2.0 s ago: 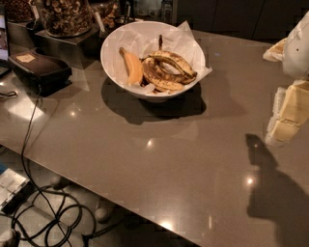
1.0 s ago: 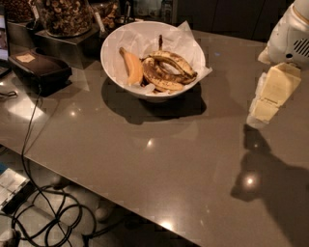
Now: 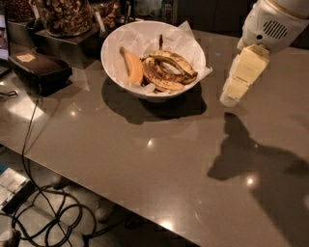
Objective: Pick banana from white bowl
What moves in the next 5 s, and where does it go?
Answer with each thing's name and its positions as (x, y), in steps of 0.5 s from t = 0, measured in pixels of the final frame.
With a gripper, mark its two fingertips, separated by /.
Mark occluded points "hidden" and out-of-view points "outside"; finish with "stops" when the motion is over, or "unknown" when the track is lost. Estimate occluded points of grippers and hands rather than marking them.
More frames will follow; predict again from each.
robot gripper: (228, 104)/(239, 48) (195, 83)/(209, 36) (186, 75)/(202, 32) (173, 65)/(189, 28) (161, 60)/(180, 30) (163, 62)/(183, 36) (164, 65)/(185, 42) (166, 68)/(185, 47) (168, 71)/(185, 52) (167, 75)/(183, 56) (170, 74)/(180, 61)

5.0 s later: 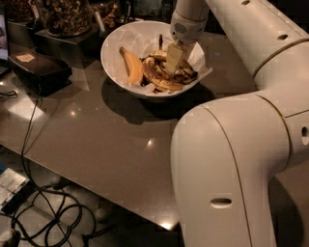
brown-spotted banana: (173, 61) (174, 62) (175, 60) (174, 57) (173, 53) (171, 48) (169, 43) (178, 44) (177, 45) (164, 49) (158, 51)
robot gripper: (170, 74)/(180, 61) (172, 73)/(180, 62) (175, 70)/(183, 59) (176, 66)/(183, 56) (175, 63)/(182, 52) (173, 57)/(180, 47) (172, 53)/(179, 43) (180, 55)/(186, 45) (179, 56)/(185, 46) (167, 60)/(174, 49) (162, 63)/(168, 51)

